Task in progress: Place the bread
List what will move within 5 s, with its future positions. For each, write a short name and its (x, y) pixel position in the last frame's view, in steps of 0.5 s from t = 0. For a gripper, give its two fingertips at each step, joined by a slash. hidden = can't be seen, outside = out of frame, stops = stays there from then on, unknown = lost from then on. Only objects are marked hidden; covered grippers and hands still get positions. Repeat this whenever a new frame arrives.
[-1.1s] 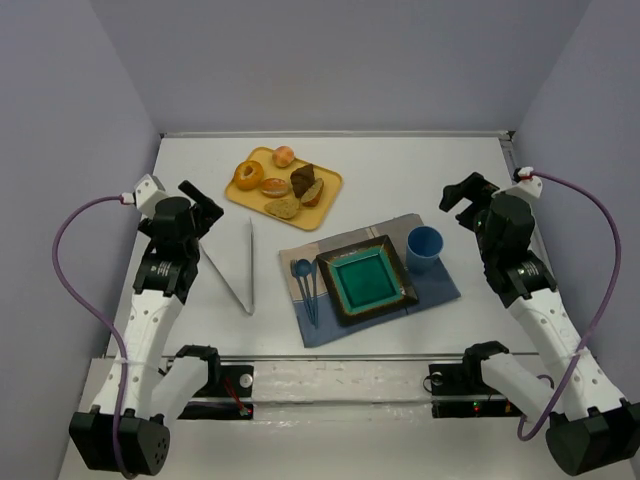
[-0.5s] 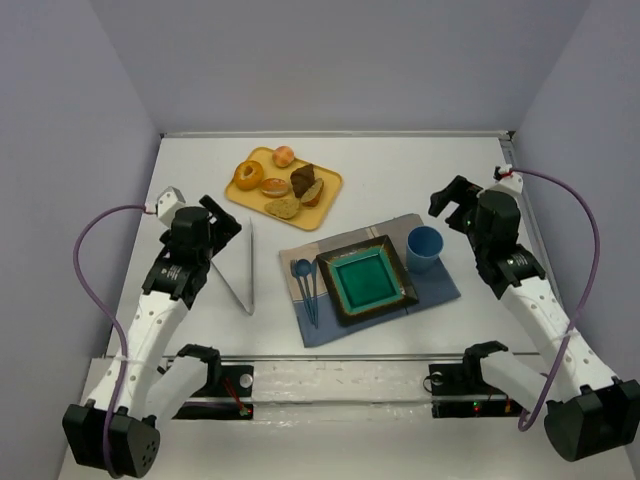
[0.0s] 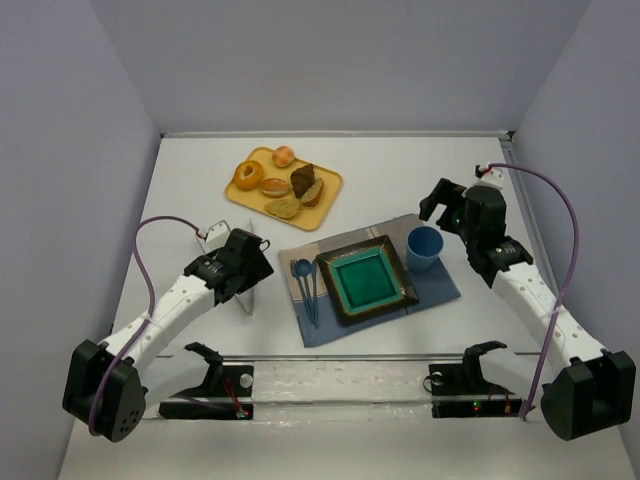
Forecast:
metal tongs: (236, 268) (236, 268) (234, 267) (232, 264) (233, 259) (243, 241) (260, 218) (289, 212) (304, 206) (308, 202) (309, 203)
robot's left gripper: (235, 288)/(264, 271) (230, 296)/(258, 279) (225, 291)/(254, 276) (223, 280)/(251, 266) (230, 272)/(242, 266) (237, 264)/(241, 261) (261, 237)/(271, 233) (283, 224)/(295, 222) (293, 215)/(306, 218) (298, 209)/(310, 214) (300, 212)/(312, 217)

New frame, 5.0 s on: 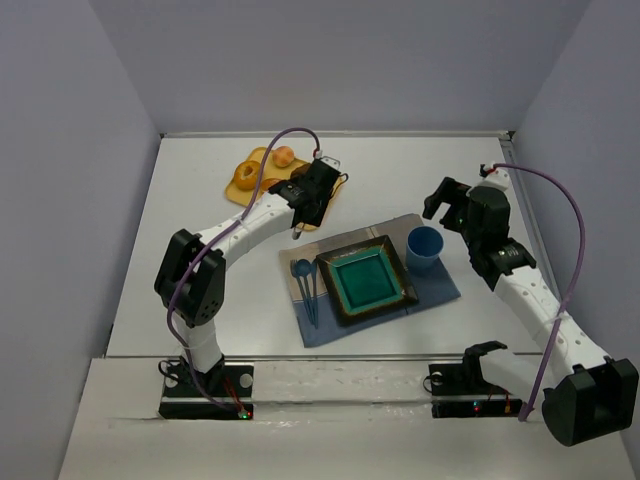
metal tongs: (309, 204) (311, 198) (312, 200) (312, 203) (324, 225) (354, 296) (356, 300) hidden (246, 254) (245, 269) (245, 271)
robot's left gripper: (300, 212)/(312, 217) (302, 206)/(316, 211) (302, 207)/(316, 213) (306, 214)/(314, 218) (319, 206)/(328, 209) (352, 305)/(360, 310) (343, 306)/(364, 317) (334, 284)/(353, 291) (242, 265)/(260, 258) (232, 285)/(261, 271) (212, 245)/(240, 223)

